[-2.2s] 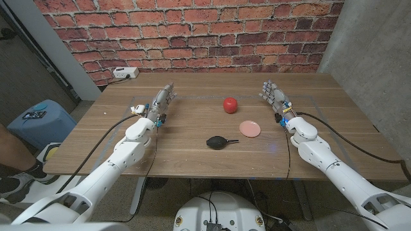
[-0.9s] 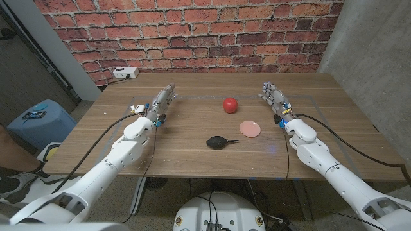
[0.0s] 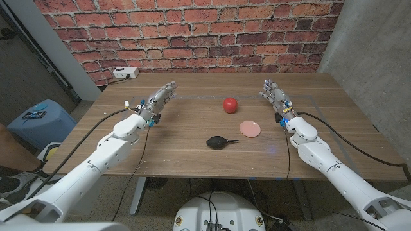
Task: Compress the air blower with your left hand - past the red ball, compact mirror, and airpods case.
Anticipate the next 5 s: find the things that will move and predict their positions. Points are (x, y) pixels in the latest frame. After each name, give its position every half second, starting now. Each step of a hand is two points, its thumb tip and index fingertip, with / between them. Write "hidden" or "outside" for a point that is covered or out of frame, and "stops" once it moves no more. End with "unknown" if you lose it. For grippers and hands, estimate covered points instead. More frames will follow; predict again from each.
left robot hand: (173, 87)/(175, 82) (176, 86)/(177, 81) (180, 87)/(182, 80) (188, 90)/(188, 83) (194, 94)/(193, 84) (198, 97)/(196, 87) (202, 103)/(198, 91) (206, 108)/(202, 94) (209, 112)/(206, 98) (210, 117)/(208, 102) (212, 121)/(210, 106)

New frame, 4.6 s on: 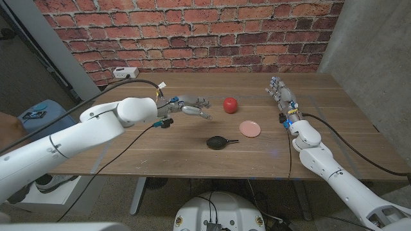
left robot hand: (211, 118)/(209, 103) (212, 122)/(210, 107) (210, 126)/(209, 111) (211, 132)/(211, 116) (213, 134)/(213, 117) (215, 135)/(213, 118) (216, 137)/(214, 121) (216, 140)/(214, 123) (217, 141)/(214, 125) (217, 142)/(215, 126) (218, 144)/(216, 128)

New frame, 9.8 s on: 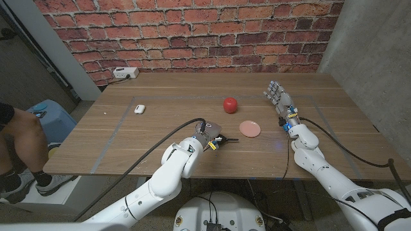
black rubber air blower: (219, 141) (220, 139) (220, 137) (220, 133) (221, 129) (222, 121) (222, 112) (223, 105) (224, 99) (223, 96) (223, 96)
left robot hand: (217, 146)/(218, 134) (217, 144)/(218, 133) (218, 143)/(219, 131) (218, 140)/(218, 128) (218, 136)/(218, 122) (220, 128)/(219, 115) (222, 119)/(219, 107) (224, 111)/(220, 100) (224, 105)/(219, 94) (223, 102)/(217, 92) (223, 100)/(216, 93)
right robot hand: (275, 85)/(272, 82) (275, 85)/(271, 82) (275, 85)/(271, 82) (275, 84)/(270, 81) (274, 83)/(269, 80) (273, 80)/(268, 77) (272, 76)/(267, 74) (271, 73)/(266, 71) (270, 70)/(266, 69) stops

